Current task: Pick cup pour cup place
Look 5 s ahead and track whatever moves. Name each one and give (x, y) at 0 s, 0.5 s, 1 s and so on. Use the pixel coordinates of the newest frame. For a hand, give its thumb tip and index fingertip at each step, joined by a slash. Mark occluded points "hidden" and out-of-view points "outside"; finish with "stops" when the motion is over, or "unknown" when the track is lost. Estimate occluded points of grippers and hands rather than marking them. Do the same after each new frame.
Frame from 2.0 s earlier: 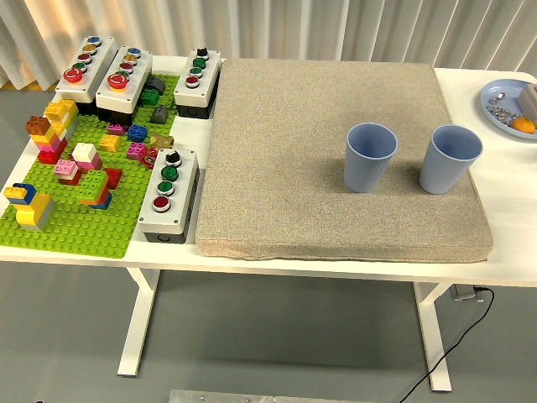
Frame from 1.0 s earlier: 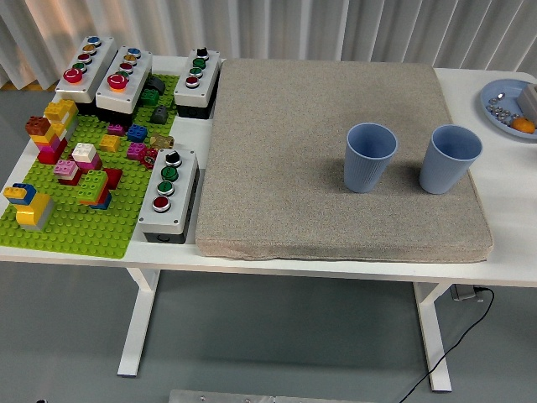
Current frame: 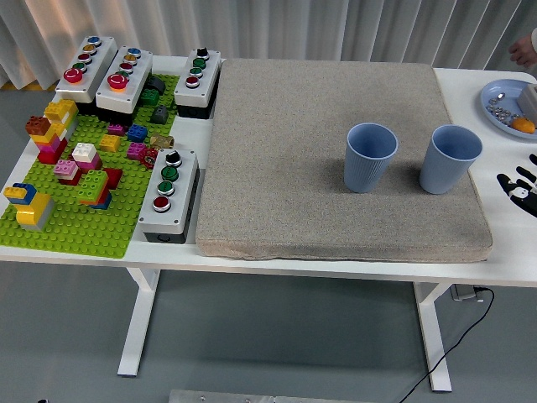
right robot hand: (499, 175)/(530, 155) (478, 185)/(515, 154) (468, 181)/(507, 153) (465, 173)/(496, 155) (458, 168)/(488, 153) (448, 168)/(481, 150) (444, 169)/(478, 151) (447, 169)/(479, 151) (452, 168)/(483, 150) (452, 164)/(483, 147) (449, 164)/(480, 145)
human hand: (509, 50)/(512, 59) (526, 47)/(534, 48) (485, 25)/(486, 30) outside outside outside outside outside outside outside outside

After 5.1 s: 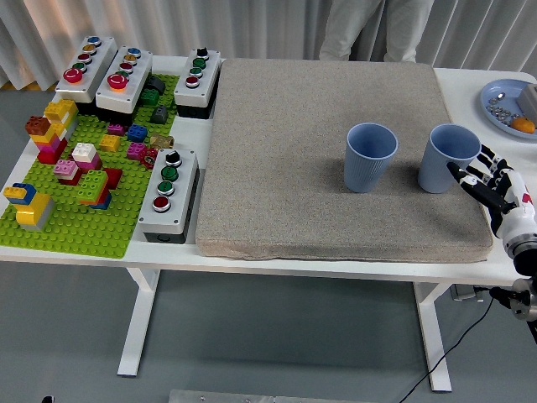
right robot hand: (449, 164)/(480, 145) (443, 164)/(475, 146) (440, 165)/(471, 146) (437, 163)/(468, 145) (435, 162)/(464, 145) (434, 169)/(461, 146) (433, 170)/(460, 147) (434, 170)/(461, 146) (436, 166)/(464, 142) (437, 164)/(466, 139) (438, 163)/(467, 137)

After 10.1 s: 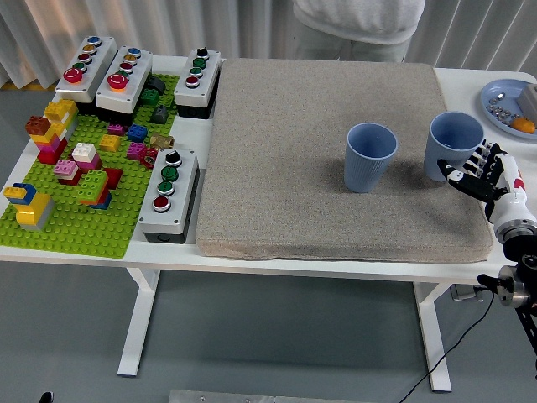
blue plastic cup: (452, 145) (451, 145) (448, 142) (444, 134) (439, 126) (430, 124) (422, 123) (418, 119) (416, 113) (413, 110) (410, 111)
right robot hand: (440, 160)/(468, 133) (438, 161)/(467, 134) (435, 158)/(464, 130) (431, 150)/(460, 120) (428, 144)/(455, 111) (421, 144)/(448, 109) (414, 144)/(441, 106) (411, 142)/(437, 100) (411, 138)/(433, 92) (408, 137)/(429, 89) (406, 139)/(424, 88)

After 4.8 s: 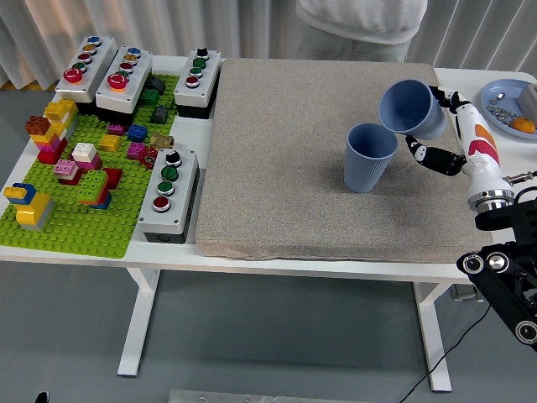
right robot hand: (408, 137)/(427, 87) (403, 141)/(419, 90) (406, 139)/(420, 88) (411, 139)/(424, 88) (409, 140)/(422, 89) (407, 142)/(417, 92) (410, 139)/(420, 89) (413, 136)/(422, 85) stops

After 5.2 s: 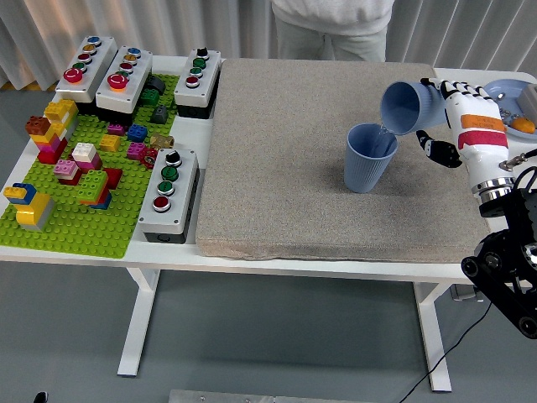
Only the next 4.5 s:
blue plastic cup: (416, 107) (419, 106) (417, 107) (414, 107) (409, 107) (403, 107) (398, 106) (396, 107) (400, 106) (403, 104)
right robot hand: (419, 132)/(421, 81) (422, 130)/(425, 79) (421, 131)/(423, 80) (418, 132)/(420, 80) (414, 131)/(416, 79) (408, 131)/(409, 79) (403, 130)/(403, 78) (402, 131)/(400, 79) (407, 129)/(405, 78) (411, 126)/(408, 75)

